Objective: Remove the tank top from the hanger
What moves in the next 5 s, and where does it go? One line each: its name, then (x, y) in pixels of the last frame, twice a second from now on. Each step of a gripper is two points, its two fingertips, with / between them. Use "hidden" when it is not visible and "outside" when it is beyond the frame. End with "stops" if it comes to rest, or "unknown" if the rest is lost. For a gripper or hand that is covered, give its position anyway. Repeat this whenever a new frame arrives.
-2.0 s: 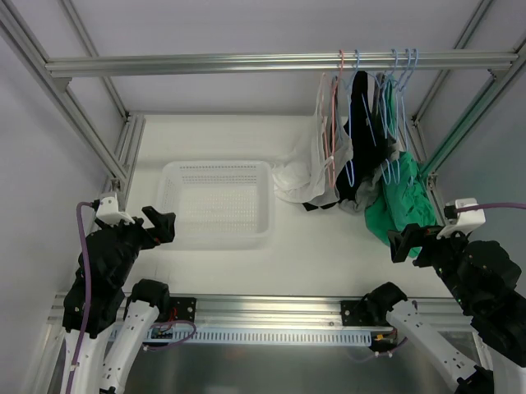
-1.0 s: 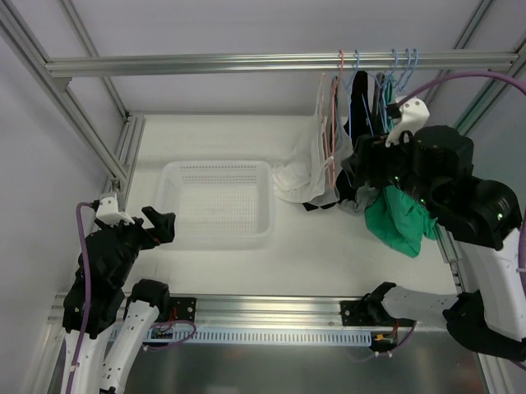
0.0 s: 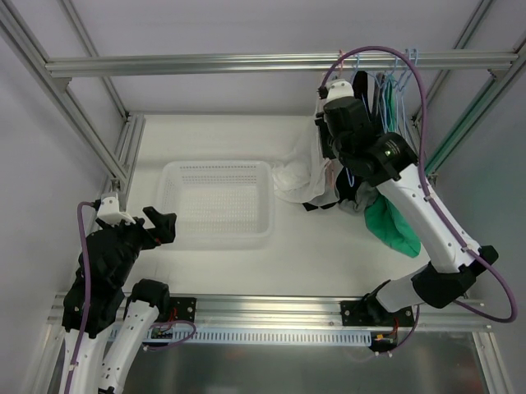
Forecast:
pink wire hanger: (331, 119) (334, 106) (338, 109) (345, 146) (374, 186) (389, 215) (391, 223) (392, 225) (386, 226) (388, 234) (391, 213)
white tank top: (304, 164) (301, 154) (301, 155) (307, 172) (326, 211) (341, 238) (342, 243) (342, 243) (337, 239) (332, 236) (337, 243)
robot's left gripper: (144, 218)/(174, 213) (145, 218)/(175, 213) (145, 218)/(175, 214) (151, 217)/(180, 215) (220, 189)/(244, 202) (317, 182)/(333, 199) (329, 163)/(345, 177) (335, 174)/(340, 179) (328, 167)/(329, 167) (304, 146)/(305, 147) (303, 169)/(304, 169)
robot's right gripper: (327, 140)/(334, 138) (330, 137)/(331, 137) (342, 133)/(342, 133) (352, 173)/(353, 173) (383, 224)/(383, 224) (405, 249)/(406, 249) (406, 255)/(406, 254) (406, 255)/(406, 255) (403, 255)/(403, 255) (409, 271)/(409, 271) (408, 258)/(408, 258)

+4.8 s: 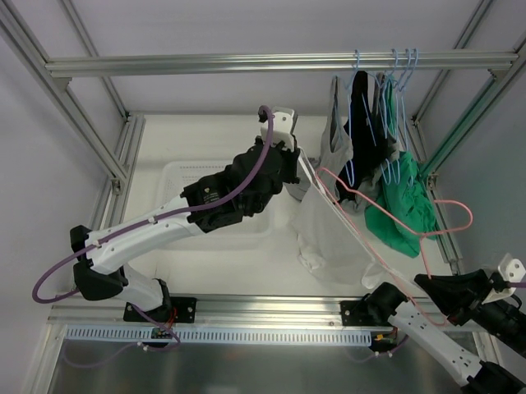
pink wire hanger: (399, 240) (377, 158) (386, 121) (367, 172) (345, 150) (328, 121) (322, 115) (317, 117) (313, 117) stops
white tank top: (333, 234) (345, 263) (329, 269) (323, 268) (321, 268) (321, 268) (321, 268) (321, 268) (321, 268) (323, 265) (298, 237)
robot's left gripper: (298, 149)/(299, 149) (335, 236)/(335, 237) (323, 254)/(323, 255) (303, 248)/(329, 268) (263, 227)/(293, 239) (247, 230)/(276, 240) (248, 236)/(276, 248) (263, 242)/(289, 259) (309, 250)/(331, 273) (311, 258)/(329, 275) (301, 262)/(302, 263)
robot's right gripper: (417, 275)/(417, 275) (378, 207)/(378, 207) (377, 167)/(377, 167) (375, 212)/(376, 212) (361, 179)/(361, 179) (335, 140)/(336, 140) (331, 138)/(331, 138) (320, 154)/(348, 149) (356, 197)/(389, 187) (371, 241)/(398, 221) (381, 249)/(407, 226)

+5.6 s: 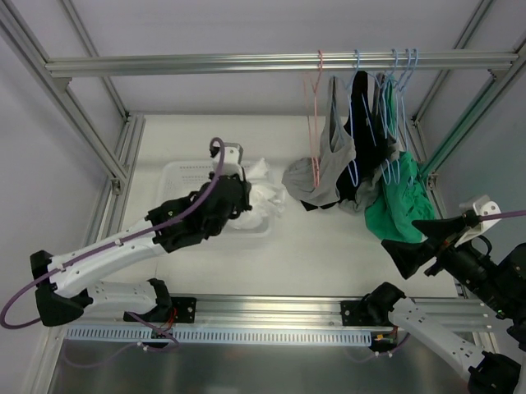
white tank top: (256, 195) (217, 210) (215, 213) (215, 213) (215, 213) (215, 213) (215, 213) (215, 213) (215, 213) hidden hidden
blue wire hanger: (348, 118) (348, 118) (348, 118) (348, 118) (345, 117) (355, 108) (366, 145) (392, 201) (422, 235) (425, 242) (418, 251)
grey tank top: (323, 163) (323, 163) (323, 163) (323, 162) (323, 161) (323, 151) (334, 172) (349, 212) (360, 233) (360, 237) (356, 233)
black tank top: (358, 149) (358, 149) (358, 149) (358, 149) (358, 149) (358, 149) (358, 149) (352, 151) (347, 153) stops
robot's left gripper: (248, 185)/(250, 185) (210, 190)/(212, 190) (185, 183)/(215, 174) (191, 223)/(217, 223) (189, 227)/(216, 233) (186, 229)/(213, 235) (192, 212)/(218, 221) (285, 168)/(303, 195) (350, 165)/(372, 193) (377, 184)/(382, 190) (362, 165)/(363, 165)
robot's right gripper: (384, 239)/(414, 221) (375, 226)/(407, 212) (358, 177)/(395, 167) (348, 133)/(367, 128) (345, 124)/(346, 124) (353, 113)/(353, 113) (363, 149)/(363, 149) (393, 219)/(393, 219) (427, 254)/(427, 254) (426, 263)/(426, 263) (417, 267)/(417, 267)

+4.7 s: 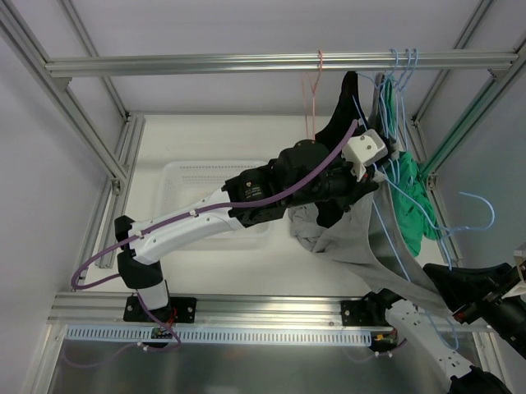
blue wire hanger: (426, 245) (413, 254) (424, 251) (419, 195) (431, 173) (384, 184) (360, 129) (343, 111) (339, 116) (330, 119) (332, 117)
grey tank top: (360, 238) (353, 230) (358, 243) (354, 266) (333, 275) stops
robot's left gripper: (378, 184)/(378, 185) (349, 150)/(350, 151) (347, 150)/(348, 151) (376, 248)/(377, 248) (323, 263)/(323, 264) (287, 239)/(315, 258) (246, 217)/(277, 225) (246, 225)/(276, 235) (249, 228)/(278, 239) (274, 234)/(302, 251) (321, 254)/(344, 276)
robot's right gripper: (428, 264)/(428, 264) (414, 275)/(414, 275) (433, 298)/(433, 298) (406, 225)/(406, 225) (423, 207)/(423, 207) (382, 199)/(382, 199) (358, 131)/(358, 131) (339, 115)/(339, 115) (333, 123)/(333, 123) (331, 142)/(364, 137) (381, 220)/(413, 205)

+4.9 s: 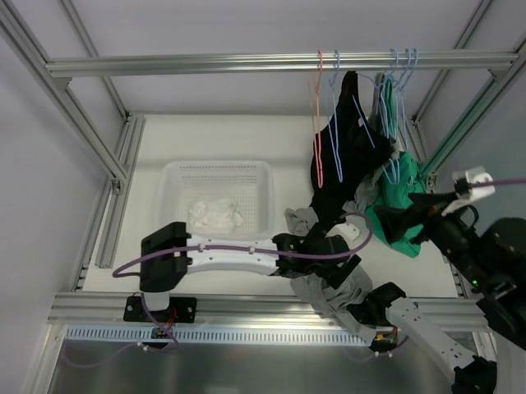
blue wire hanger: (334, 117) (323, 117) (334, 117) (327, 117) (324, 117) (333, 117) (324, 117) (330, 117) stops
grey tank top: (331, 275) (331, 277) (313, 275) (303, 242) (267, 207) (242, 176) (231, 169) (218, 174) (228, 200) stops
robot's left gripper: (318, 252)/(342, 274) (321, 261)/(337, 275) (308, 265)/(309, 266) (302, 230)/(304, 231) (265, 195)/(267, 195) (233, 148)/(235, 149) (222, 139)/(223, 139) (215, 148)/(216, 148) (199, 181)/(230, 176) (164, 164)/(195, 152) (145, 207)/(175, 195)
robot's right gripper: (375, 204)/(409, 192) (377, 249)/(404, 227) (379, 258)/(404, 233) (380, 257)/(406, 232) (383, 251)/(411, 229) (380, 246)/(408, 225) (379, 244)/(407, 223) (378, 243)/(406, 223) (368, 241)/(396, 221) (386, 220)/(424, 215) (396, 232)/(434, 230)

